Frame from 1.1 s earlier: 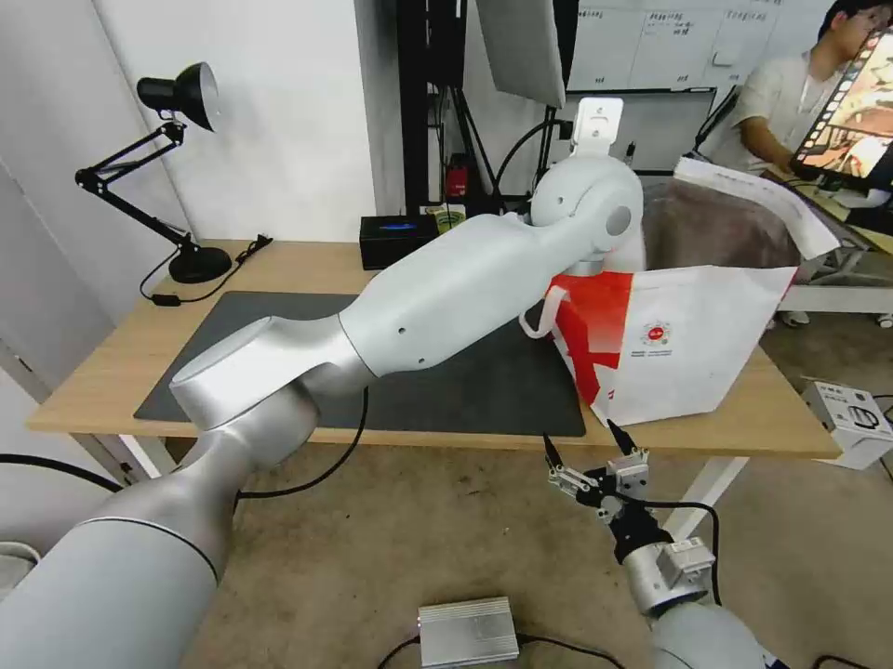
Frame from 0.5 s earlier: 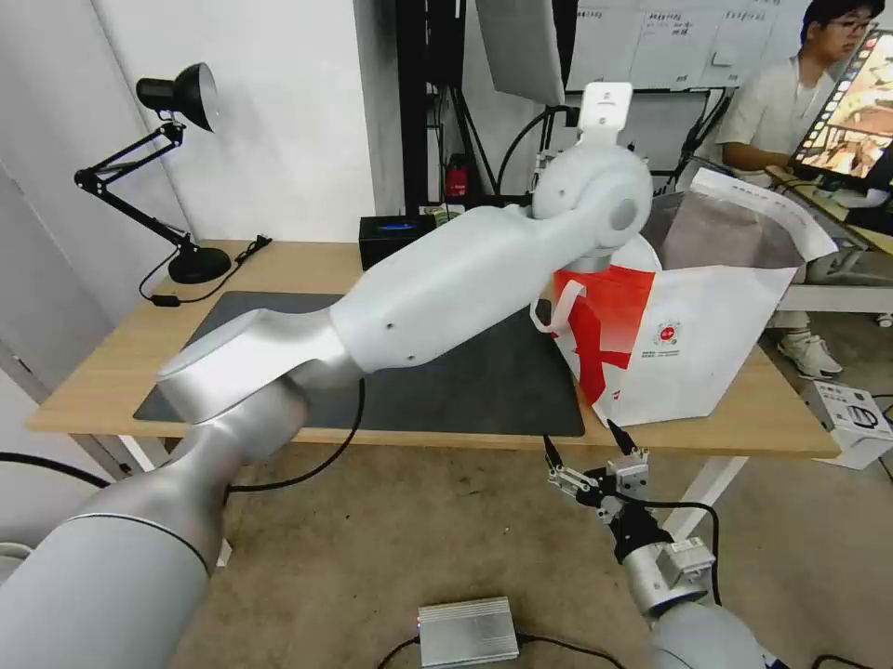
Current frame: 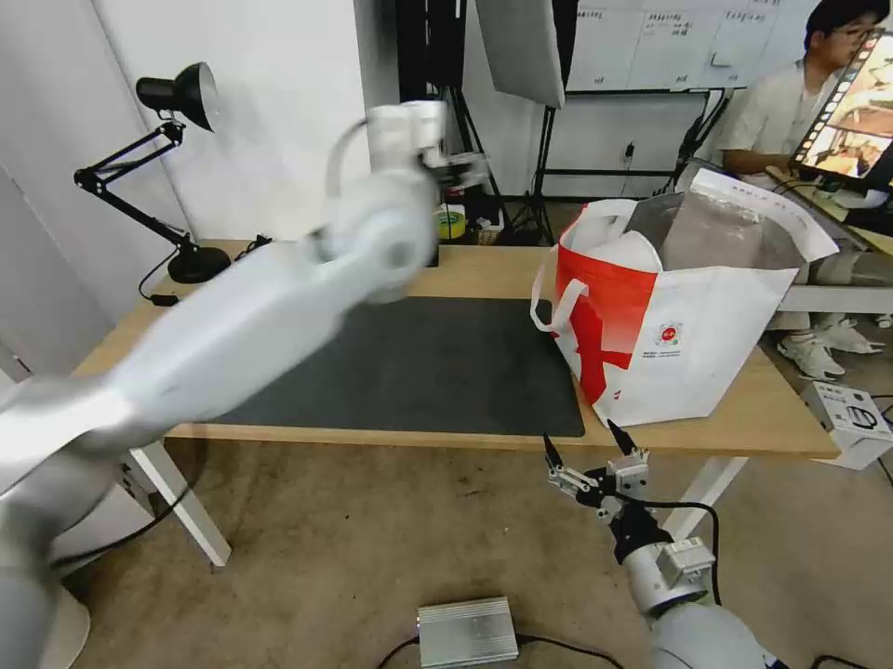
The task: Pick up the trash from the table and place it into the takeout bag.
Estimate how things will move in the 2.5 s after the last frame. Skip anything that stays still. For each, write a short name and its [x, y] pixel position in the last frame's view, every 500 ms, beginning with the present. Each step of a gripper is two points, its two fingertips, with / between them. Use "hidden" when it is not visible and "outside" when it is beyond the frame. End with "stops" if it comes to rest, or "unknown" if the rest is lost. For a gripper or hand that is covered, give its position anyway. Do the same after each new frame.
robot's left gripper: [405, 151]/[475, 154] [266, 259]/[334, 257] [255, 335]/[323, 329] [247, 399]/[314, 392] [248, 410]/[313, 402] [248, 410]/[313, 403]

